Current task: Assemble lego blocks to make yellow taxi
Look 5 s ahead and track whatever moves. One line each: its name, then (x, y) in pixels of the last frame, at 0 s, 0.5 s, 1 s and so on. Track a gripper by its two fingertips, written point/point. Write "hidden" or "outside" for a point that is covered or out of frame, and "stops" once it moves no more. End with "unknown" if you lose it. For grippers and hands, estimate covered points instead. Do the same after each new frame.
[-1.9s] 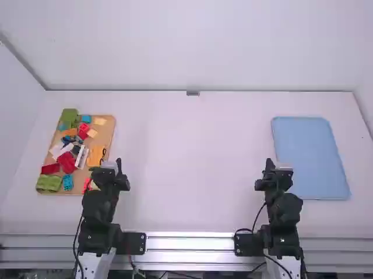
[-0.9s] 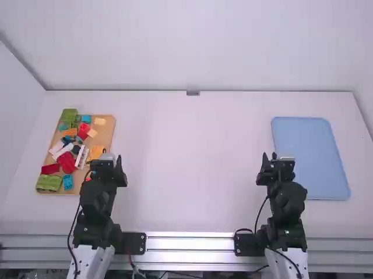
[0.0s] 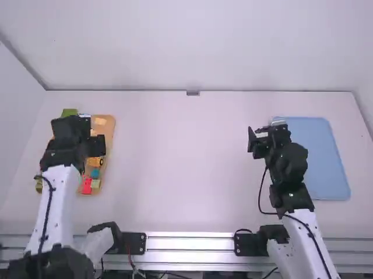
yellow wheeled car base: (96, 156) (96, 156) (96, 156) (96, 156) (96, 156) (98, 151) (101, 145) (129, 153) (163, 164) (190, 173) (189, 174)
robot's left gripper: (79, 143)/(101, 142) (75, 151)/(98, 149) (80, 155)/(100, 153) (85, 158)/(103, 157) (87, 160)/(105, 160) (91, 161)/(102, 161) (90, 149)/(103, 149) (159, 141)/(165, 152) (193, 157)/(193, 170) (186, 166)/(187, 181) (184, 161)/(185, 183)
robot's right gripper: (249, 127)/(272, 123) (243, 116)/(271, 110) (232, 115)/(259, 106) (229, 114)/(257, 105) (225, 114)/(253, 104) stops

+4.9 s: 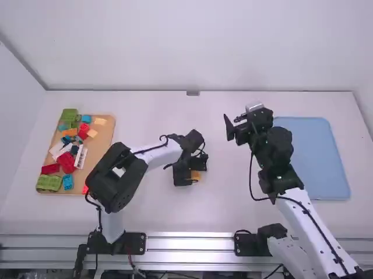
robot's left gripper: (183, 163)/(184, 184) (166, 127)/(178, 146) (89, 116)/(113, 111) (79, 131)/(99, 118) (86, 133)/(100, 123) (86, 136)/(97, 127) (87, 137)/(97, 129) (89, 138)/(97, 131) (89, 138)/(95, 133) (88, 134)/(93, 130) (94, 131)/(100, 128)

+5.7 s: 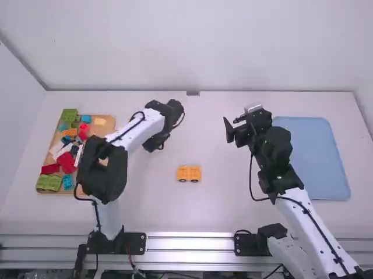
robot's left gripper: (146, 147)/(151, 143) (160, 166)/(163, 161) (160, 176)/(162, 170) (161, 177)/(162, 171) (156, 189)/(161, 167) (149, 148)/(172, 136) (159, 132)/(172, 152) (159, 154)/(158, 176) (159, 165)/(159, 186) (160, 173)/(160, 183) (160, 174)/(160, 180)
robot's right gripper: (225, 117)/(252, 107) (225, 119)/(251, 109) (221, 121)/(247, 109) (220, 121)/(246, 110) (220, 121)/(246, 110) (220, 121)/(246, 110) (220, 122)/(246, 110) (220, 122)/(246, 110) (220, 122)/(246, 110) (216, 124)/(242, 111) (216, 124)/(242, 111)

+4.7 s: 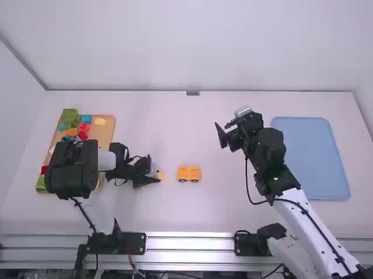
small pale yellow brick: (159, 176) (159, 172) (163, 168) (173, 170) (179, 171) (180, 171) (181, 172) (181, 174) stops
robot's left gripper: (160, 173)/(160, 180) (160, 172)/(160, 178) (164, 165)/(163, 172) (177, 169)/(175, 176) (180, 168)/(179, 175) (180, 170)/(179, 177) (181, 170)/(181, 177) stops
robot's right gripper: (216, 123)/(242, 110) (212, 134)/(235, 118) (200, 169)/(205, 147) (193, 176)/(194, 154) (193, 183)/(194, 161) (189, 182)/(191, 163) (190, 179)/(191, 167) (191, 181)/(192, 167) (191, 181)/(192, 168) stops

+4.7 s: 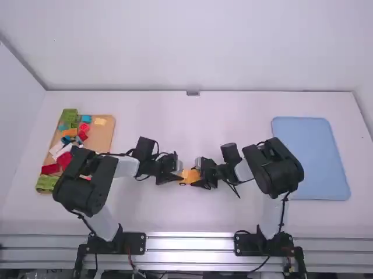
robot's left gripper: (183, 172)/(183, 179) (183, 172)/(183, 179) (183, 168)/(183, 183) (183, 170)/(183, 179) (183, 165)/(183, 181) (185, 174)/(185, 174) (183, 180)/(183, 180) (182, 184)/(182, 184) (184, 173)/(184, 173) stops

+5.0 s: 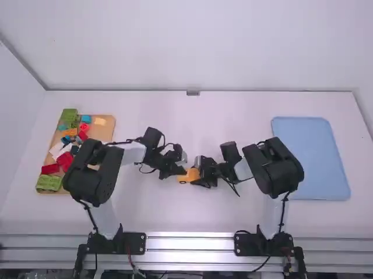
robot's left gripper: (186, 174)/(186, 174) (185, 133)/(185, 156) (155, 120)/(171, 137) (114, 114)/(139, 117) (84, 102)/(108, 96) (91, 119)/(110, 107) (88, 122)/(103, 107) (92, 123)/(104, 106) (93, 128)/(101, 114) (93, 131)/(102, 117) (92, 132)/(101, 117)
robot's right gripper: (191, 182)/(192, 169) (190, 182)/(191, 168) (192, 183)/(195, 163) (201, 168)/(208, 146) (202, 166)/(210, 144) (204, 168)/(212, 146) (204, 169)/(213, 147) stops

